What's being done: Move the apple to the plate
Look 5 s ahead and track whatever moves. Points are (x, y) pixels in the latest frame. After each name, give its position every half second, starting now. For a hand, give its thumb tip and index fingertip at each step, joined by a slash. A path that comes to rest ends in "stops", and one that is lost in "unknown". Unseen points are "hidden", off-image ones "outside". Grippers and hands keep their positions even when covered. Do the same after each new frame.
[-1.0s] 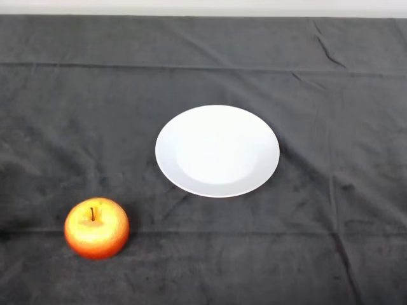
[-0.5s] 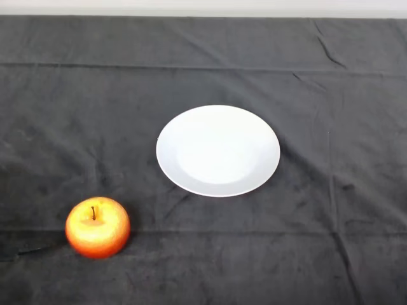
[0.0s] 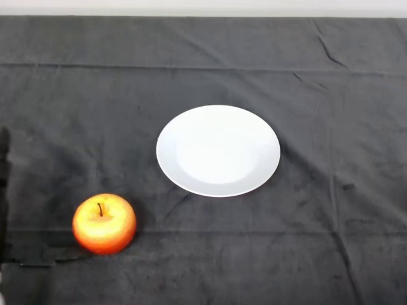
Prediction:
red and yellow apple: (104, 224) (104, 224) (110, 219) (109, 217) (107, 191) (125, 154) (160, 144) (177, 143) (184, 144) (189, 152) (194, 154)
black robot hand: (91, 255)/(4, 127) (130, 268)/(62, 140) (150, 264)/(95, 137) (144, 245)/(137, 177) (142, 220)/(132, 151) (159, 182)/(149, 112) (195, 170)/(184, 104) (210, 168)/(203, 107) (216, 169)/(209, 110) (218, 179)/(205, 104) (218, 186)/(181, 79)

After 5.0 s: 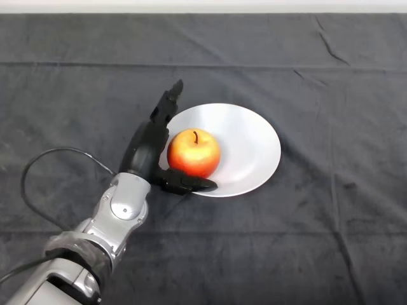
black robot hand: (218, 186)/(181, 79) (186, 177)/(142, 60) (140, 187)/(65, 59) (46, 203)/(0, 102) (16, 208)/(0, 118) outside outside outside outside outside outside

